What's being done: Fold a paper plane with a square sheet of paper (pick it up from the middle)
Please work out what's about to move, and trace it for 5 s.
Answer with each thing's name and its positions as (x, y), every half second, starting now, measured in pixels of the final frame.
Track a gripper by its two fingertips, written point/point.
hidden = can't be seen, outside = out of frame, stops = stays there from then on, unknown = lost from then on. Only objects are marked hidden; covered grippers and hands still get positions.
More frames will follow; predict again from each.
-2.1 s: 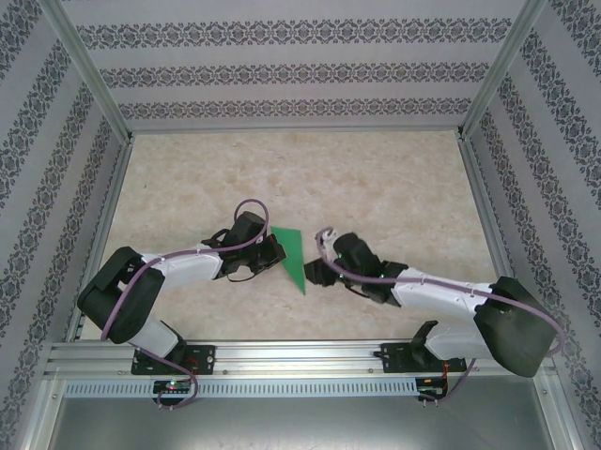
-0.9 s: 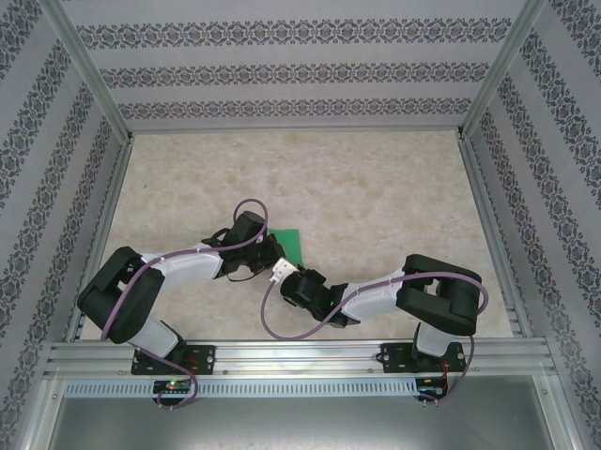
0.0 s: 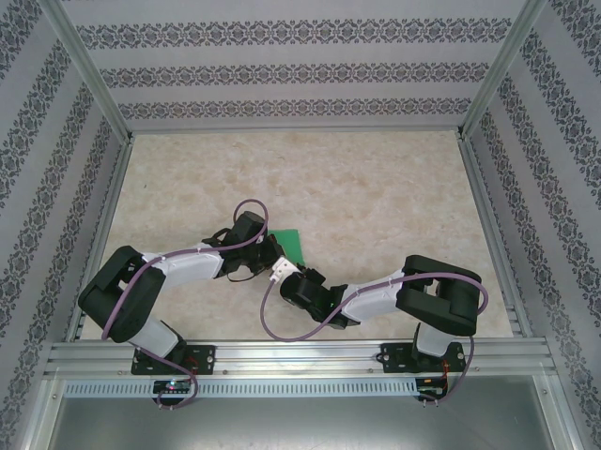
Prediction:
robot's left gripper: (283, 257)/(283, 257) (282, 259)/(282, 258) (282, 259)/(282, 258) (282, 258)/(282, 258) (275, 260)/(282, 255) (244, 252)/(259, 242) (241, 260)/(256, 250) (248, 262)/(262, 253) (255, 260)/(268, 252) (258, 253)/(271, 245) (263, 250)/(275, 242)
robot's right gripper: (288, 274)/(292, 269) (286, 272)/(290, 268) (288, 271)/(292, 267) (289, 274)/(292, 270) (292, 271)/(292, 271) (287, 274)/(287, 274) (300, 266)/(300, 266) (302, 266)/(302, 266) (298, 268)/(298, 268) (298, 269)/(298, 269) (291, 269)/(291, 269)

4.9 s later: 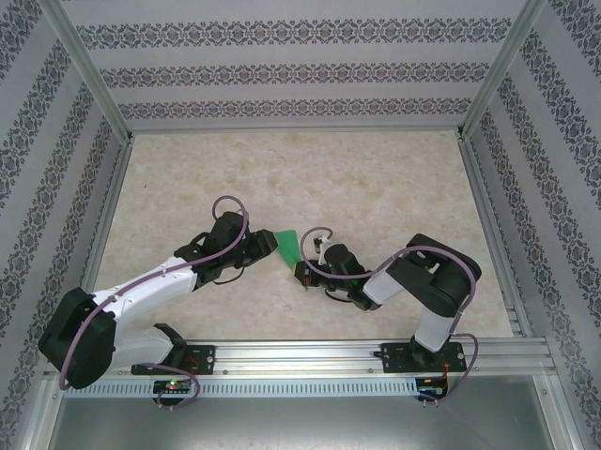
robot's left gripper: (262, 250)/(274, 242) (269, 252)/(280, 245) (267, 256)/(282, 247) (266, 253)/(286, 240) (265, 260)/(280, 250) (270, 257)/(275, 254) (273, 254)/(273, 254) (274, 254)/(274, 254) (272, 253)/(274, 252) (241, 241)/(256, 231) (249, 250)/(261, 242)
robot's right gripper: (293, 270)/(293, 270) (295, 268)/(295, 268) (291, 268)/(291, 268) (291, 272)/(291, 272) (293, 272)/(293, 272) (294, 278)/(299, 275) (299, 281)/(305, 274) (298, 278)/(303, 271) (301, 274)/(301, 274) (286, 273)/(286, 273) (285, 267)/(285, 267)

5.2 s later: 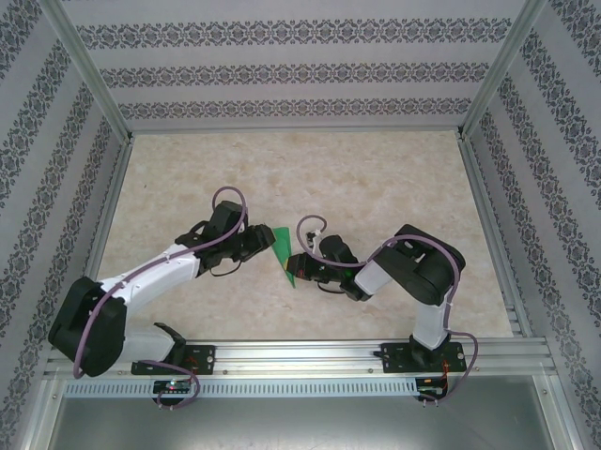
robot's left gripper: (260, 247)/(272, 240) (282, 246)/(292, 240) (285, 250)/(295, 244) stops
robot's right gripper: (284, 266)/(284, 266) (285, 265)/(285, 265) (285, 264)/(286, 265) (289, 267)/(290, 268) (292, 270)/(294, 271) (294, 270)/(301, 274) (292, 271)/(297, 273) (299, 273)/(304, 275) (287, 264)/(287, 265) (287, 271)/(288, 271) (290, 276)/(291, 276)

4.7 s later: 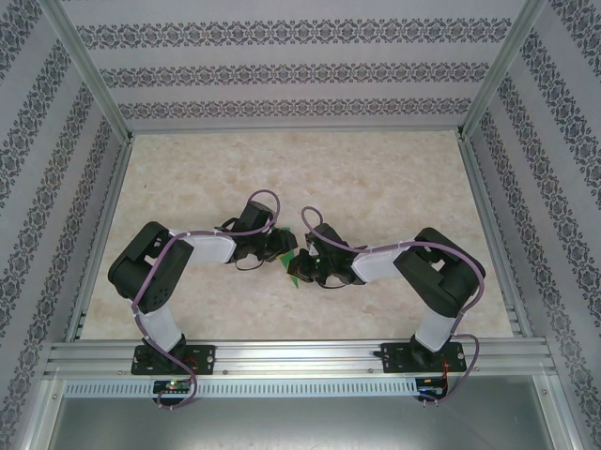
robot's right gripper: (288, 273)/(288, 273) (292, 278)/(293, 278) (298, 285)/(298, 285) (282, 268)/(283, 269) (293, 283)/(293, 283) (301, 292)/(302, 292) (286, 271)/(287, 271) (292, 275)/(292, 275) stops

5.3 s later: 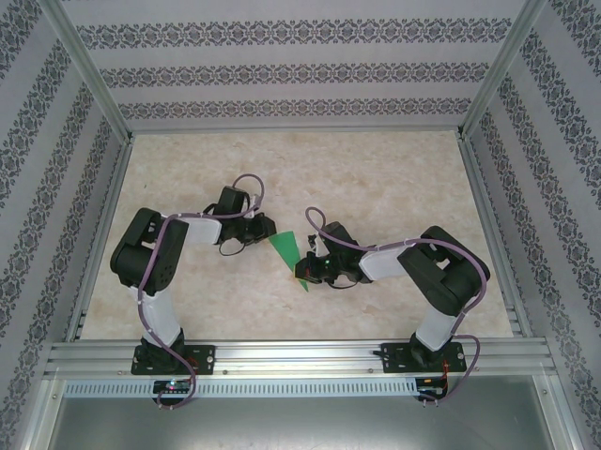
robot's left gripper: (273, 233)/(276, 232) (264, 218)/(268, 216) (292, 240)/(295, 239) (288, 250)/(292, 249) (288, 250)/(292, 249) (288, 250)/(291, 249) (289, 249)/(292, 248) (290, 249)/(293, 248) (286, 240)/(293, 238) (284, 248)/(289, 247) (276, 244)/(281, 242)
robot's right gripper: (295, 278)/(295, 278) (295, 279)/(295, 279) (292, 278)/(293, 278) (292, 277)/(292, 277) (287, 269)/(287, 270) (296, 283)/(297, 283) (304, 293)/(306, 294) (289, 274)/(290, 275) stops

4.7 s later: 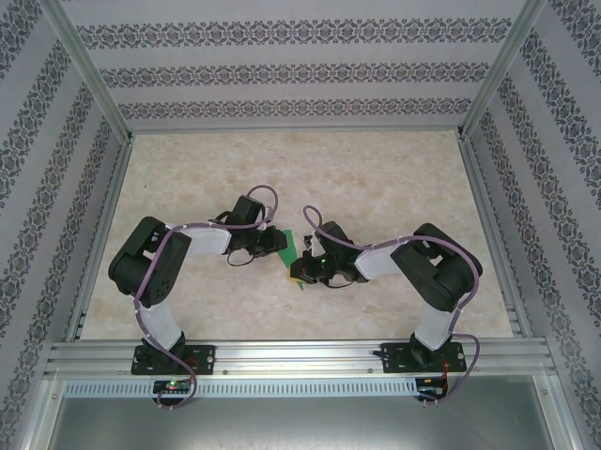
robot's left gripper: (281, 248)/(286, 246) (273, 238)/(278, 236) (260, 230)/(266, 228) (250, 222)/(260, 217) (268, 250)/(289, 245) (271, 255)/(291, 252) (265, 260)/(276, 258) (265, 262)/(272, 261) stops
robot's right gripper: (289, 278)/(289, 278) (290, 279)/(290, 279) (290, 279)/(290, 279) (298, 258)/(304, 260) (324, 255)/(334, 261) (324, 250)/(335, 257) (309, 256)/(321, 263) (295, 258)/(306, 263) (286, 259)/(294, 263) (284, 261)/(293, 264) (285, 267)/(290, 267)

